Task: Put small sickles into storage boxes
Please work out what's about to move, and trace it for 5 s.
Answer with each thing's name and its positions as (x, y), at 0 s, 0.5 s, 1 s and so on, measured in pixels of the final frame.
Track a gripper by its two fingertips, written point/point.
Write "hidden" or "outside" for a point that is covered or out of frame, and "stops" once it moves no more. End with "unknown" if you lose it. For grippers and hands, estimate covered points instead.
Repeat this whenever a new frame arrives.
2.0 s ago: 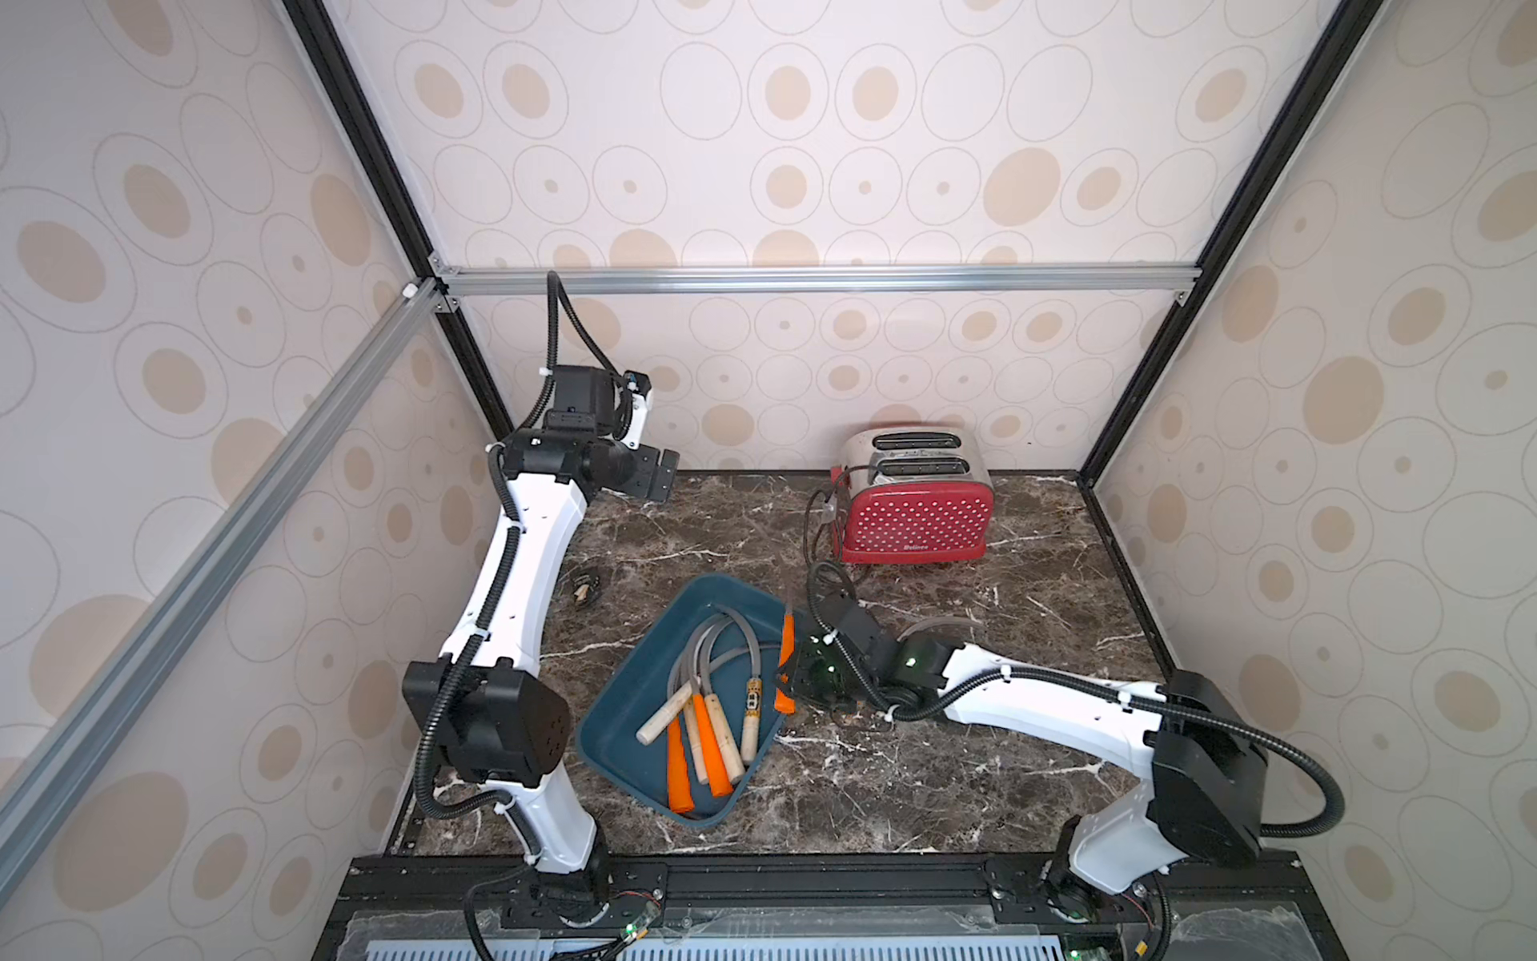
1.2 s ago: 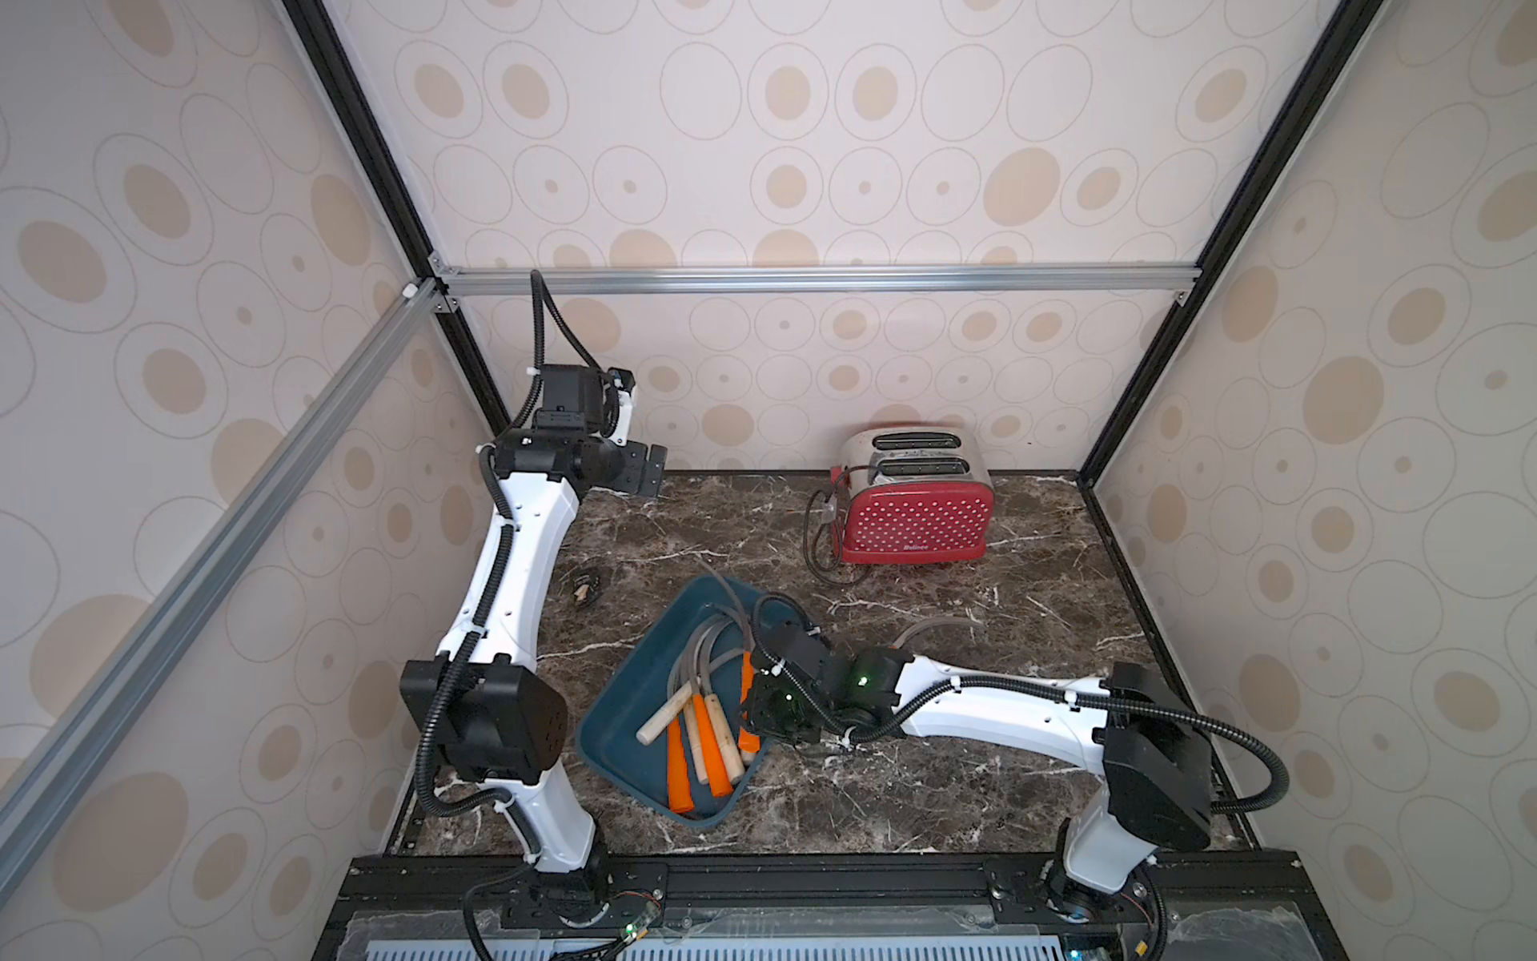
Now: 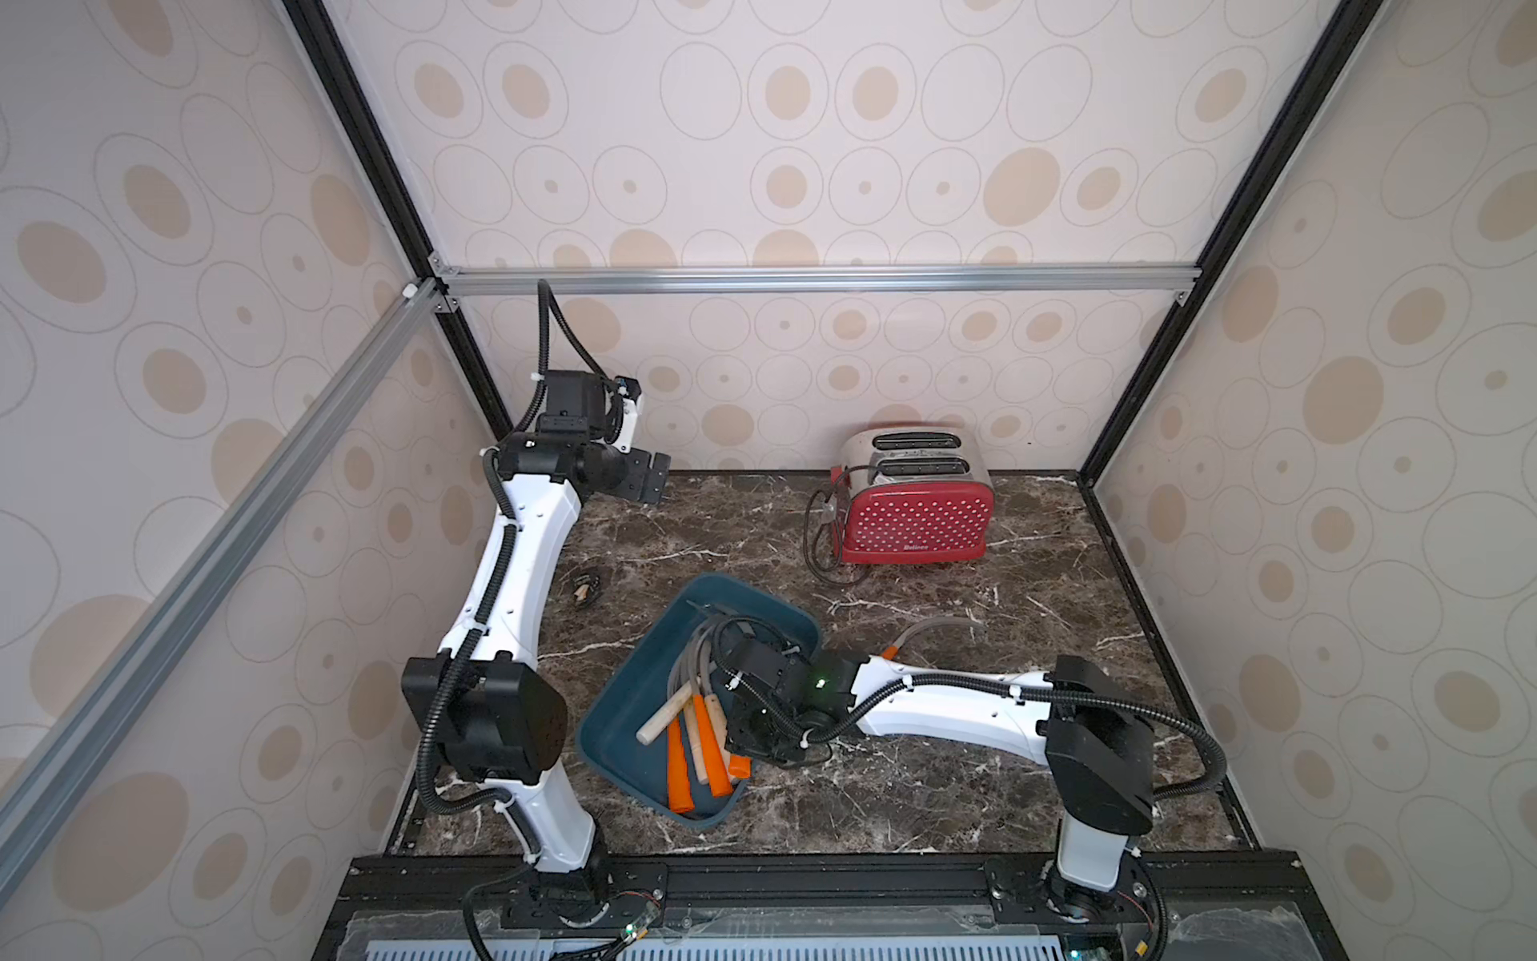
robot's left gripper: (602, 464)/(662, 476) (603, 464)/(662, 476) (603, 464)/(663, 477) (605, 464)/(664, 478) (605, 463)/(664, 478) (609, 464)/(668, 479) (638, 470)/(694, 493) (711, 501)/(759, 538) (819, 577)/(853, 623) (864, 625)/(896, 671) (858, 636)/(888, 680)
robot's right gripper: (734, 743)/(750, 748) (721, 742)/(742, 748) (719, 745)/(747, 752) (723, 731)/(754, 735) (745, 721)/(776, 724) (783, 694)/(814, 700) (873, 686)/(902, 699) (914, 667)/(940, 685) (986, 634)/(1009, 657) (1006, 646)/(1029, 667) (1005, 649)/(1030, 670)

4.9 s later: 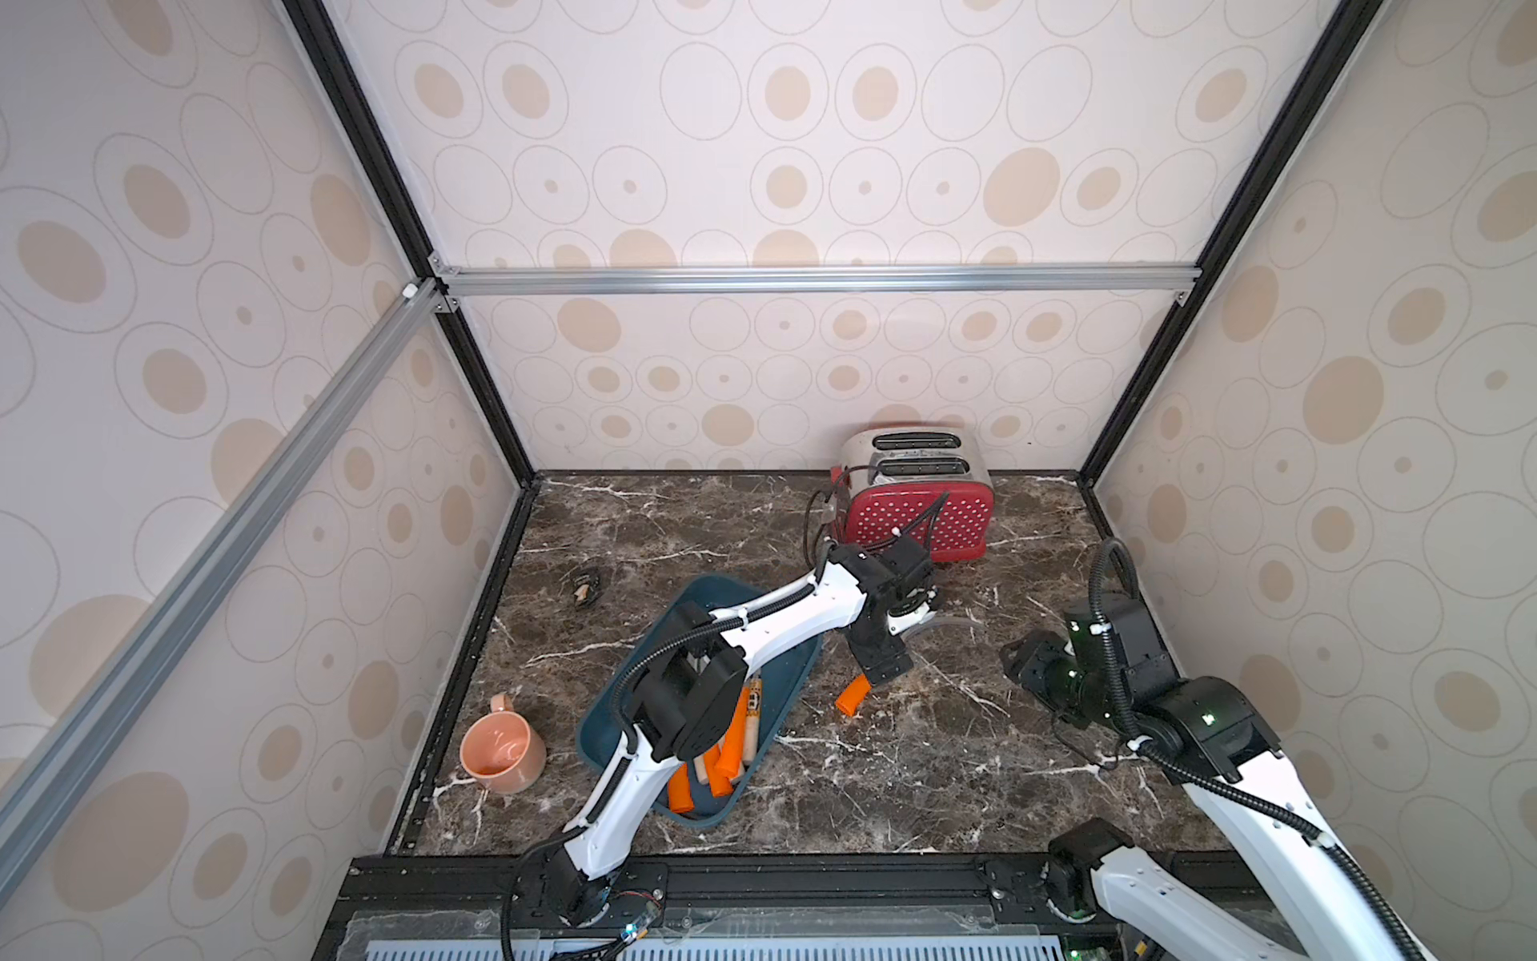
orange-handled sickle: (908, 656) (908, 656) (908, 656) (908, 656) (908, 656) (917, 668) (917, 668) (917, 668) (918, 670) (922, 676) (932, 675)
robot's left gripper: (859, 634)/(890, 678) (850, 660)/(881, 702) (851, 671)/(881, 709) (851, 676)/(877, 708) (851, 679)/(871, 703) (857, 685)/(866, 696) (859, 686)/(869, 697) (848, 682)/(868, 706) (841, 685)/(856, 708) (845, 691)/(854, 705) (868, 693)/(877, 706)
robot's right gripper: (1005, 649)/(1030, 670) (1006, 654)/(1031, 675) (1012, 666)/(1037, 687) (1018, 674)/(1042, 696) (1021, 680)/(1045, 701) (1024, 681)/(1048, 702) stops

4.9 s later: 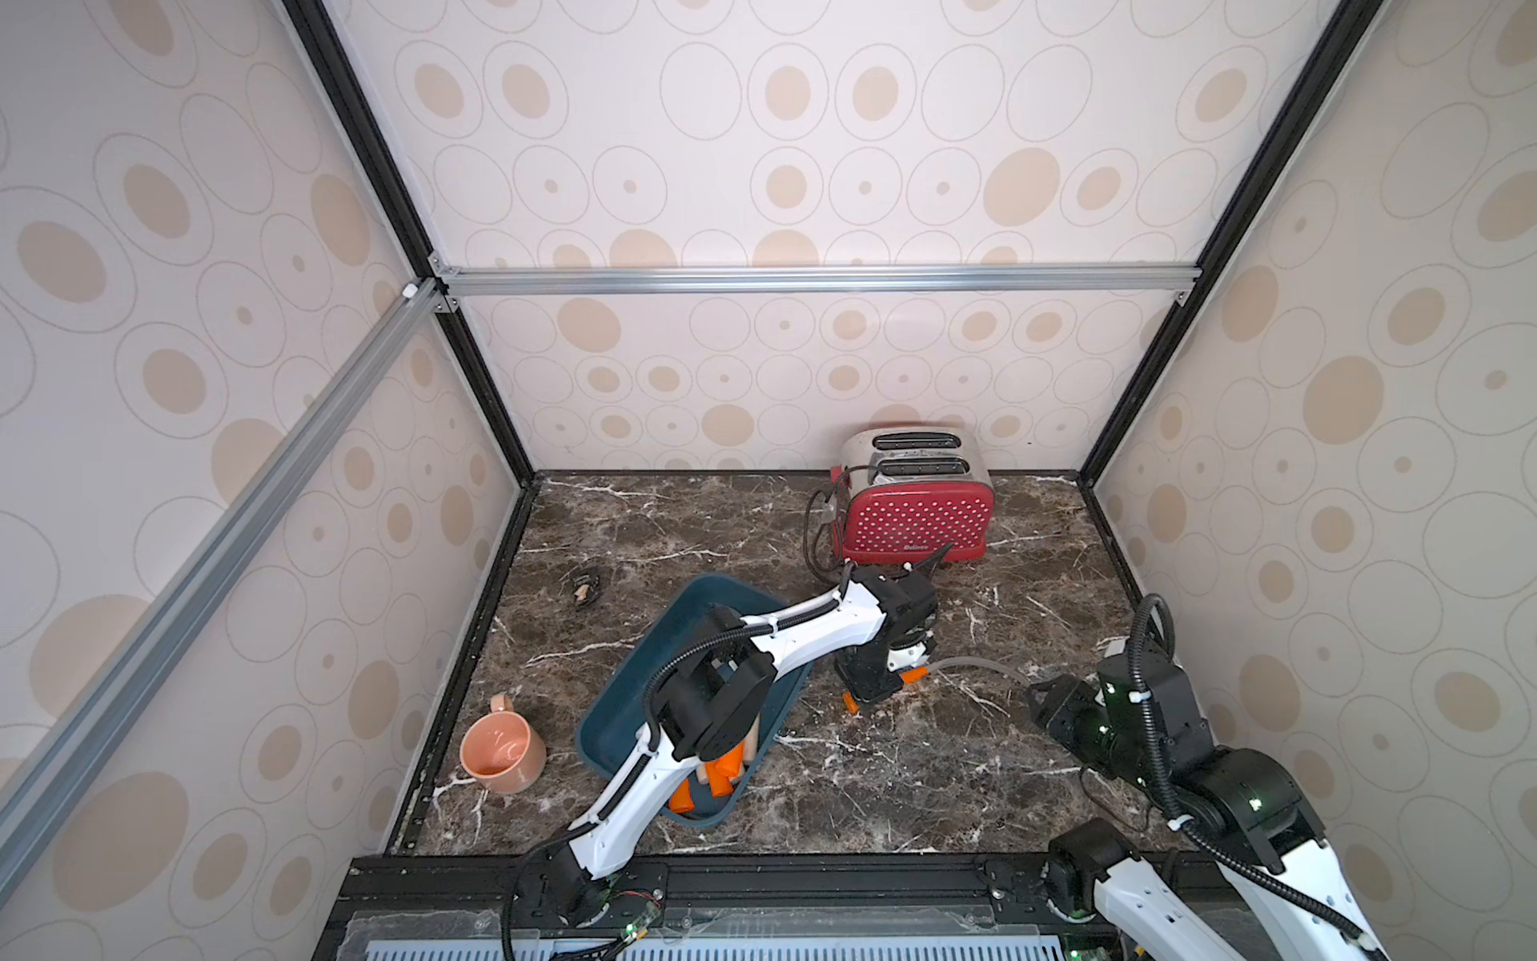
orange-handled sickle: (932, 678) (933, 665) (904, 646) (828, 616) (765, 614) (720, 653) (684, 685) stops
robot's left gripper: (860, 694)/(869, 707) (874, 696)/(885, 705) (860, 663)/(870, 672) (773, 643)/(785, 650) (673, 676)/(687, 684) (629, 716)/(643, 725) (618, 732)/(631, 740) (624, 731)/(637, 738) (619, 718)/(649, 733) (614, 601)/(669, 626) (595, 576)/(657, 583)
robot's right gripper: (1031, 687)/(1056, 708) (1033, 682)/(1058, 703) (1054, 672)/(1079, 694) (1056, 677)/(1082, 699) (1033, 665)/(1059, 686) (1021, 661)/(1046, 681) (1018, 660)/(1043, 680) (1012, 660)/(1037, 679) (1006, 659)/(1031, 678) (989, 641)/(1025, 666) (994, 591)/(1056, 614)

